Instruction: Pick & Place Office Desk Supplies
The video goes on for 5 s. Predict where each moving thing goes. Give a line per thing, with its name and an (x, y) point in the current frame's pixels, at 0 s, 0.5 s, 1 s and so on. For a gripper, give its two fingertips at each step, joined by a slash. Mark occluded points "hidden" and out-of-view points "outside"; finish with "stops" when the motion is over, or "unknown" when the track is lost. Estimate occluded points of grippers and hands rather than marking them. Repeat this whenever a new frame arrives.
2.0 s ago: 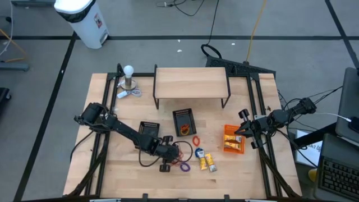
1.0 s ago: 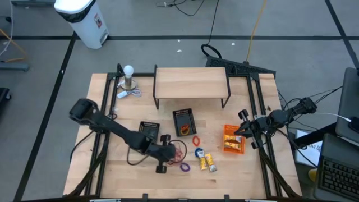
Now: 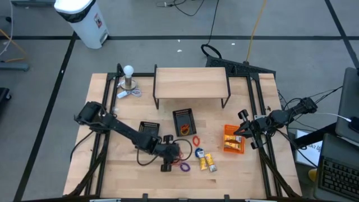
red rubber band: (177, 156) (177, 156) (177, 156) (177, 156) (177, 156) (161, 145) (145, 133) (133, 123) (136, 123) (136, 118) (147, 129)
robot's left gripper: (177, 154)/(177, 160) (177, 155)/(177, 159) (176, 156)/(176, 157) (177, 155)/(176, 159) (177, 156)/(177, 156) (171, 149)/(171, 149) (146, 129)/(146, 129) (131, 118)/(131, 118) (134, 122)/(134, 122) (138, 119)/(138, 119) (145, 128)/(145, 128)

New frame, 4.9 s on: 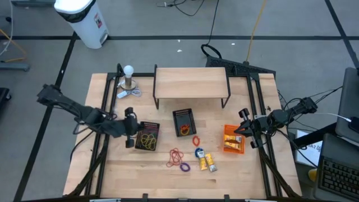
red rubber band: (147, 127) (145, 136) (150, 136) (147, 131) (146, 134) stops
robot's left gripper: (146, 128)/(146, 128) (147, 132)/(147, 132) (147, 133)/(147, 138) (142, 121)/(142, 129) (144, 129)/(145, 141) (143, 124)/(143, 134) (140, 117)/(140, 118) (143, 121)/(143, 121) stops
robot's right gripper: (233, 133)/(233, 133) (233, 133)/(233, 133) (233, 133)/(233, 133) (233, 133)/(233, 133) (233, 133)/(233, 133) (233, 133)/(233, 133) (233, 133)/(233, 133) (231, 130)/(231, 130) (220, 123)/(220, 123) (206, 129)/(207, 124) (200, 133)/(205, 125)

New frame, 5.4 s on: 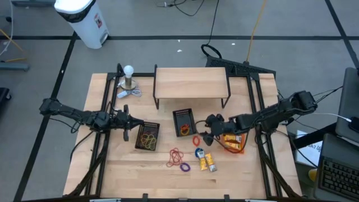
red coiled hair tie: (196, 141) (196, 141) (196, 141) (196, 140) (197, 140) (205, 146) (219, 137) (225, 131) (216, 129) (200, 128) (187, 126)
robot's right gripper: (199, 133)/(204, 126) (199, 137)/(204, 130) (197, 142)/(202, 135) (198, 141)/(202, 136) (201, 141)/(201, 140) (204, 143)/(204, 142) (222, 132)/(222, 132) (226, 128)/(226, 128) (225, 124)/(225, 124) (200, 125)/(200, 125) (188, 123)/(188, 123)

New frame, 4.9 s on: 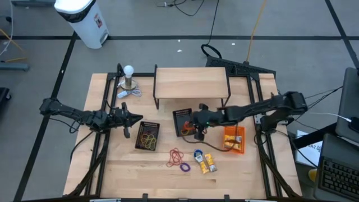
robot's right gripper: (189, 122)/(189, 122) (186, 122)/(186, 122) (185, 123)/(186, 118) (207, 111)/(207, 110) (227, 113)/(227, 113) (228, 118)/(228, 118) (225, 119)/(225, 119) (224, 120)/(224, 120) (210, 134)/(210, 134) (208, 160)/(210, 156) (205, 162)/(211, 156)

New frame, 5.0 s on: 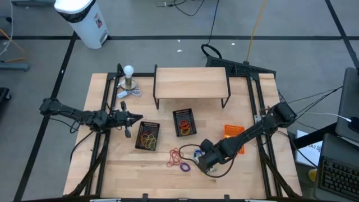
yellow and white packet: (210, 162) (210, 162) (210, 162) hidden hidden (214, 150) (234, 132) (235, 137) (234, 143) stops
robot's right gripper: (205, 162)/(211, 156) (207, 164)/(212, 159) (207, 165)/(212, 160) (208, 165)/(212, 160) (207, 166)/(208, 163) (209, 154)/(209, 151) (229, 134)/(229, 132) (232, 138)/(232, 136) (235, 144)/(235, 140) (235, 150)/(235, 141) (229, 144)/(226, 135)

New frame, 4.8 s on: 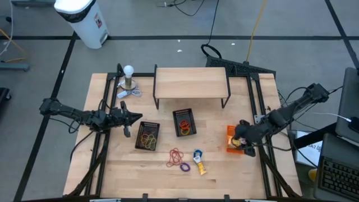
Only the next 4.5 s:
robot's left gripper: (142, 115)/(143, 116) (141, 110)/(141, 111) (140, 112)/(140, 112) (141, 113)/(141, 114) (140, 110)/(140, 110) (164, 137)/(164, 137) (177, 153)/(175, 159) (184, 157)/(183, 160) (184, 155)/(181, 160) (182, 158)/(181, 161)
robot's right gripper: (235, 149)/(234, 140) (231, 124)/(231, 123) (234, 122)/(234, 122) (228, 123)/(228, 123) (226, 125)/(226, 125) (226, 125)/(226, 125) (225, 127)/(225, 127) stops

